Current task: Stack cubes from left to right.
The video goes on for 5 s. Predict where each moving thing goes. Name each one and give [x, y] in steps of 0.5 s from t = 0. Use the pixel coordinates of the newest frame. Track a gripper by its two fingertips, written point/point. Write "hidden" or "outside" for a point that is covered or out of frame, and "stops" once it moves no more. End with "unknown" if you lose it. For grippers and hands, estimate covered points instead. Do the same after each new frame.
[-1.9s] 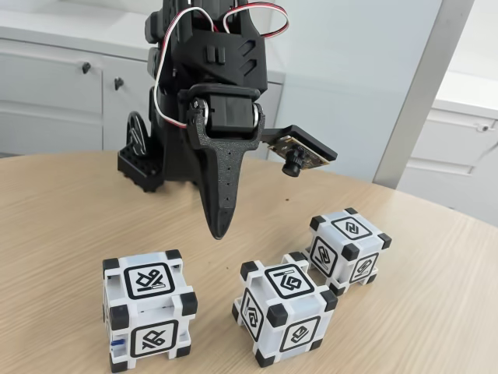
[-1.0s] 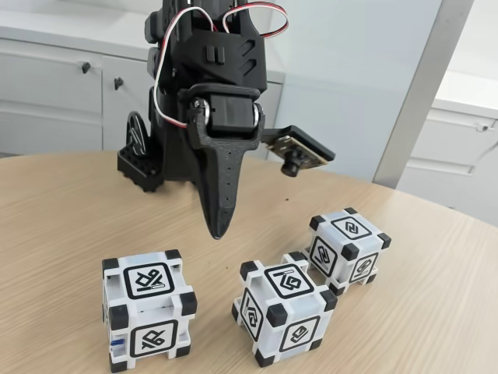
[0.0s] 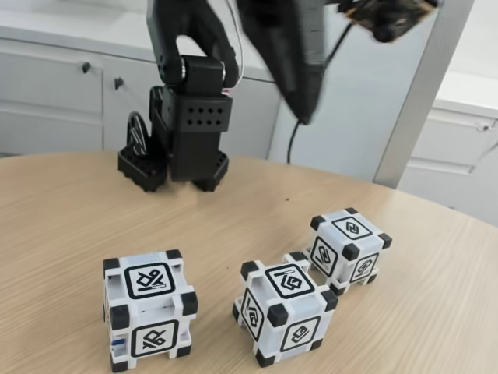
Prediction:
white cube with black corners and paperclip symbol: [348, 249] [348, 249] [348, 249] [348, 249] [348, 249] [348, 249] [348, 249] [348, 249] [343, 245] [341, 243] [347, 237]
gripper: [299, 125]/[299, 125] [374, 106]/[374, 106] [367, 163]/[404, 180] [368, 162]/[433, 194] [381, 150]/[441, 179] [357, 185]/[405, 224] [341, 201]/[378, 243] [340, 201]/[376, 244] [316, 214]/[346, 258] [315, 224]/[343, 264] [316, 224]/[342, 262]

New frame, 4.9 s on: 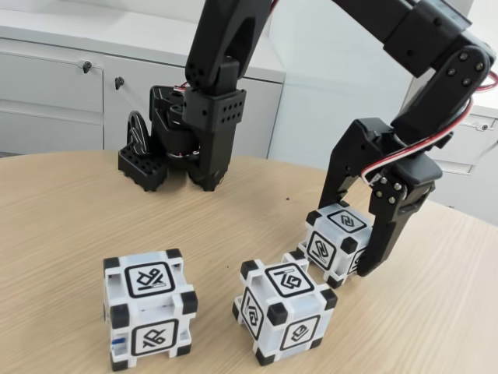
white cube with black corners and paperclip symbol: [342, 243] [368, 214] [366, 169] [323, 121] [206, 135] [158, 177] [157, 215] [158, 230] [159, 240] [160, 246] [160, 246]
gripper: [315, 224]/[342, 262] [333, 224]/[363, 260] [369, 153]/[416, 174] [314, 136]/[363, 151] [187, 137]/[205, 156] [158, 183]/[167, 215] [156, 214]/[174, 251] [158, 233]/[175, 278] [158, 233]/[182, 294] [157, 217]/[184, 285] [166, 149]/[215, 160]

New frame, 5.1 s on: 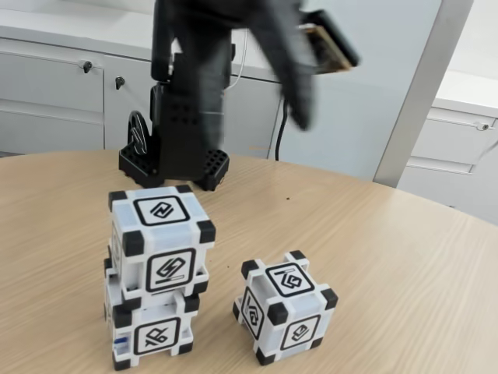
white cube with black corners and layered diamond symbol: [285, 308] [285, 308] [285, 308] [284, 306] [275, 294] [271, 286] [288, 196] [305, 107] [272, 68] [186, 124] [184, 150]
gripper: [199, 151]/[270, 160] [323, 159]/[407, 172] [312, 220]/[375, 272] [257, 249]/[303, 318] [244, 260]/[281, 324] [245, 261]/[272, 307] [273, 234]/[310, 271] [324, 99]/[383, 90] [257, 92]/[295, 81] [170, 149]/[177, 176] [174, 149]/[183, 180]

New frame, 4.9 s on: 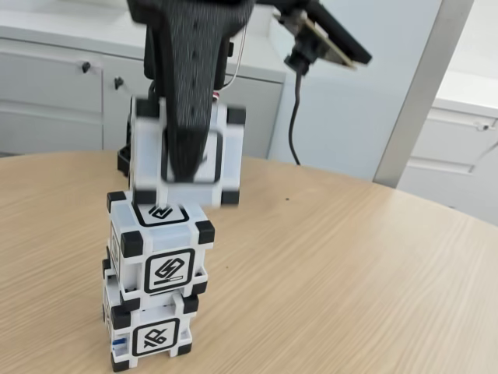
white cube with black corners and layered diamond symbol: [187, 152] [171, 140] [158, 131] [157, 132] [156, 136] [155, 155] [155, 174] stops
gripper: [172, 161]/[182, 198] [175, 142]/[185, 170] [150, 140]/[147, 167] [148, 144]/[142, 171] [148, 146]/[144, 172] [148, 161]/[145, 200] [149, 155]/[145, 214] [156, 43]/[156, 22] [198, 35]/[198, 35] [298, 32]/[298, 32] [284, 61]/[284, 61]

